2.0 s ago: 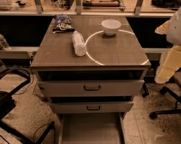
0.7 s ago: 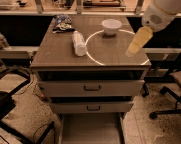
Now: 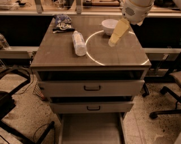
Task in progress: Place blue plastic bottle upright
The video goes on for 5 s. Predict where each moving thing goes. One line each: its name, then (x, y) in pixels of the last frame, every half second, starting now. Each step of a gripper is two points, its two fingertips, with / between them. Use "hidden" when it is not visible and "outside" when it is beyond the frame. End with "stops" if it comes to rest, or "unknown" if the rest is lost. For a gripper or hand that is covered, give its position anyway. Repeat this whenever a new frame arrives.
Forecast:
robot gripper with yellow fingers: (111, 45)/(140, 25) (106, 43)/(135, 26) (98, 38)/(129, 26) (89, 33)/(123, 26) (83, 32)/(116, 28) (77, 35)/(110, 32) (71, 38)/(103, 35) (70, 41)/(100, 38) (69, 45)/(96, 40) (72, 45)/(93, 40) (74, 46)/(91, 39)

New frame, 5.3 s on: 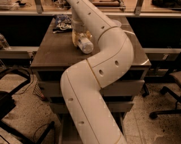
clear plastic bottle with blue label: (84, 43) (84, 43) (84, 43) (84, 43) (84, 43) (84, 43) (85, 43) (85, 42) (86, 36) (87, 31) (89, 25)
robot gripper with yellow fingers: (76, 46)/(90, 39) (76, 46)/(90, 39) (76, 46)/(90, 39) (77, 46)/(90, 39) (77, 46)/(90, 39) (77, 46)/(91, 39) (77, 46)/(91, 39) (77, 45)/(91, 38) (78, 39)/(91, 32) (79, 34)/(92, 28) (80, 28)/(94, 22)

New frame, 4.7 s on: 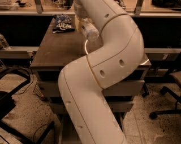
clear plastic bottle with blue label: (88, 29) (90, 23) (90, 22) (90, 23) (89, 24) (90, 26) (90, 28) (87, 28) (86, 30) (84, 32) (83, 32)
robot gripper with yellow fingers: (79, 33)/(92, 26) (80, 26)/(94, 20) (80, 25)/(93, 18) (81, 26)/(91, 20) (81, 28)/(88, 21) (82, 30)/(88, 23) (83, 32)/(88, 26) (80, 32)/(85, 26) (79, 34)/(84, 27) (78, 36)/(82, 29) (77, 36)/(82, 29)

